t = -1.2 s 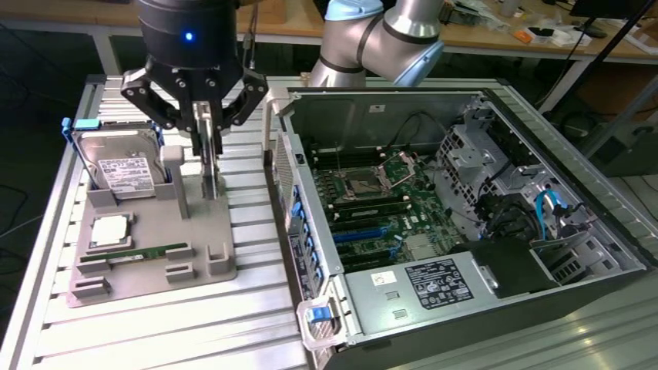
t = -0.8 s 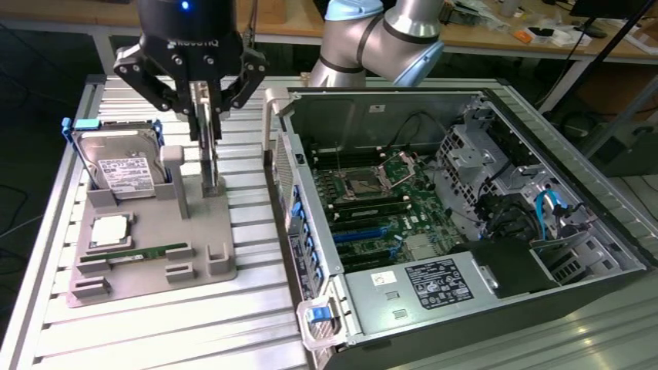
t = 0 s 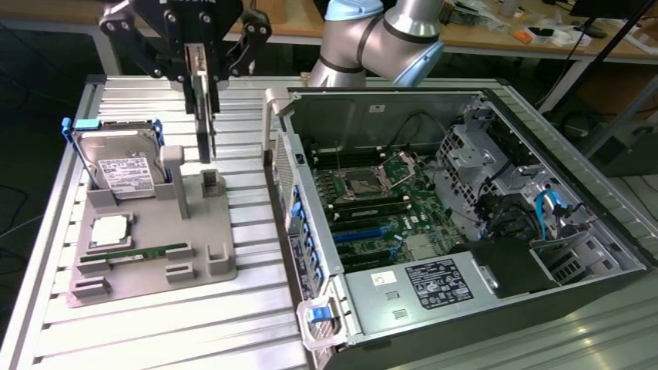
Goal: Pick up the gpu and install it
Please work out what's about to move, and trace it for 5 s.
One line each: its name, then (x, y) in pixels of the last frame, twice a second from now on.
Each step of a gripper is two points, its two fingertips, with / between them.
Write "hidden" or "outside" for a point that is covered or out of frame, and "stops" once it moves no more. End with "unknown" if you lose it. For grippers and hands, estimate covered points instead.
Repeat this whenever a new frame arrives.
graphics card: (203, 107) (203, 99) (216, 95) (235, 95) (258, 95) (281, 95) (304, 95) (324, 95) (340, 95) (359, 95) (377, 95)
gripper: (190, 104)/(172, 105) (189, 95)/(171, 96) (204, 94)/(186, 95) (225, 94)/(208, 95) (250, 93)/(234, 94) (270, 92)/(254, 93) (291, 92)/(276, 92) (312, 91)/(297, 92) (330, 91)/(316, 91) (351, 90)/(338, 91) (369, 90)/(356, 90)

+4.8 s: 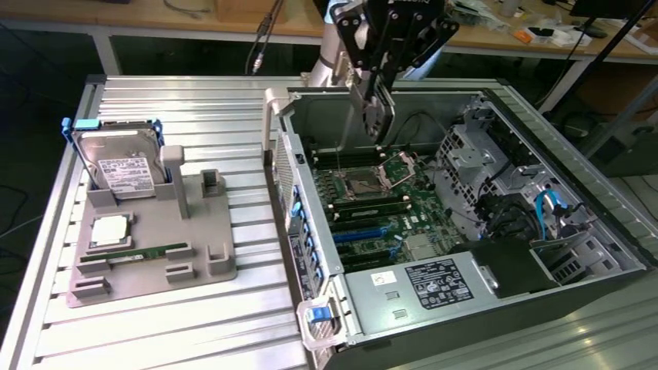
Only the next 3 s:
graphics card: (370, 95) (386, 95) (403, 95) (418, 95) stops
gripper: (363, 90)/(350, 90) (379, 90)/(367, 90) (400, 89)/(388, 90) (410, 89)/(398, 90) stops

